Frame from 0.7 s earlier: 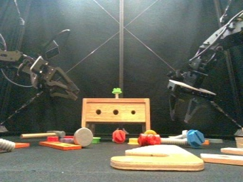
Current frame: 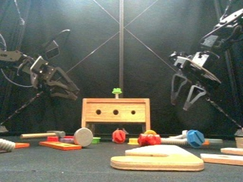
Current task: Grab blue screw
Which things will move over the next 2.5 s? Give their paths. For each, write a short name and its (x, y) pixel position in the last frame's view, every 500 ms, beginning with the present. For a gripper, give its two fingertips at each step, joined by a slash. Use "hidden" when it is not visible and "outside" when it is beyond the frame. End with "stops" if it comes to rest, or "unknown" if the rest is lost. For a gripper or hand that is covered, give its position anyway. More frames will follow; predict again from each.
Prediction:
robot's left gripper: (76, 94)/(78, 88) (78, 91)/(81, 83) (85, 83)/(89, 75) (80, 84)/(84, 75) (77, 86)/(82, 77) (74, 89)/(78, 81)
robot's right gripper: (173, 97)/(187, 106) (179, 96)/(195, 107) (179, 97)/(197, 108) (187, 110)/(205, 120) (184, 130)/(203, 136) (185, 133)/(203, 136)

